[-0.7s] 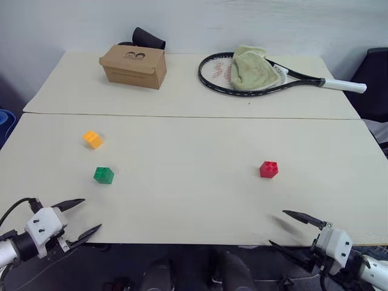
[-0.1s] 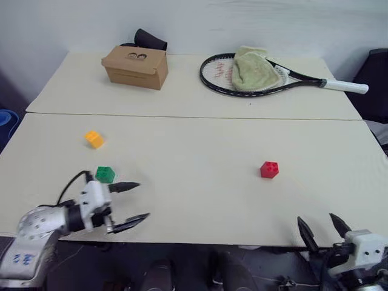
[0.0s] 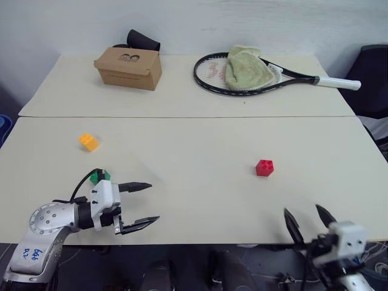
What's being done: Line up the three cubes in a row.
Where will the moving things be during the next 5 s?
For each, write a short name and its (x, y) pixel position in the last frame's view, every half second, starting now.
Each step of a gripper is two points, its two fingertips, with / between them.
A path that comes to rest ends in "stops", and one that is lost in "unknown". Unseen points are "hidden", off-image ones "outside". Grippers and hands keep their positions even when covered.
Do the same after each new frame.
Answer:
red toy cube: (264, 168) (264, 168) (257, 171) (229, 180) (220, 183) (221, 183) stops
green toy cube: (100, 177) (99, 177) (99, 177) (99, 177) (100, 177) (101, 176) (101, 176) (101, 176) (161, 178) (186, 180) (189, 181)
left gripper: (152, 186)/(159, 216) (157, 188)/(164, 220) (160, 190)/(167, 222) (154, 190)/(162, 221) (112, 199)/(128, 223) (67, 203)/(93, 215) (79, 183)/(105, 187) (93, 171)/(111, 170) (163, 170)/(168, 183) (191, 172)/(191, 187) (110, 190)/(125, 198)
right gripper: (316, 204)/(285, 209) (292, 181)/(270, 183) (262, 164)/(251, 168) (223, 171)/(223, 188) (225, 163)/(225, 186) (243, 150)/(239, 182) (237, 155)/(234, 189) (236, 160)/(232, 195) (260, 171)/(255, 205) (270, 174)/(260, 207) (257, 166)/(247, 199)

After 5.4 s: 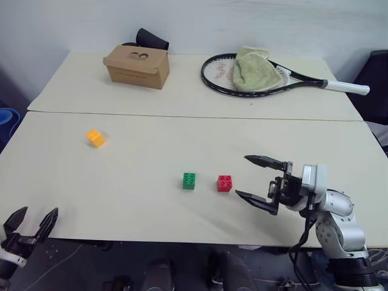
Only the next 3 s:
red toy cube: (224, 183) (225, 183) (220, 183) (218, 182) stops
green toy cube: (189, 181) (190, 181) (184, 182) (182, 181) (182, 181) (181, 181) (179, 181)
yellow toy cube: (95, 138) (96, 138) (88, 142) (97, 147) (124, 159) (145, 183) (142, 183)
left gripper: (27, 207)/(58, 208) (55, 144)/(80, 148) (82, 129)/(101, 135) (97, 138)/(109, 147) (128, 150)/(132, 164) (153, 176)/(152, 190) (143, 170)/(141, 196)
right gripper: (244, 157)/(235, 191) (241, 155)/(233, 189) (253, 161)/(241, 193) (272, 181)/(260, 212) (287, 195)/(277, 225) (286, 194)/(277, 224) (275, 181)/(269, 214)

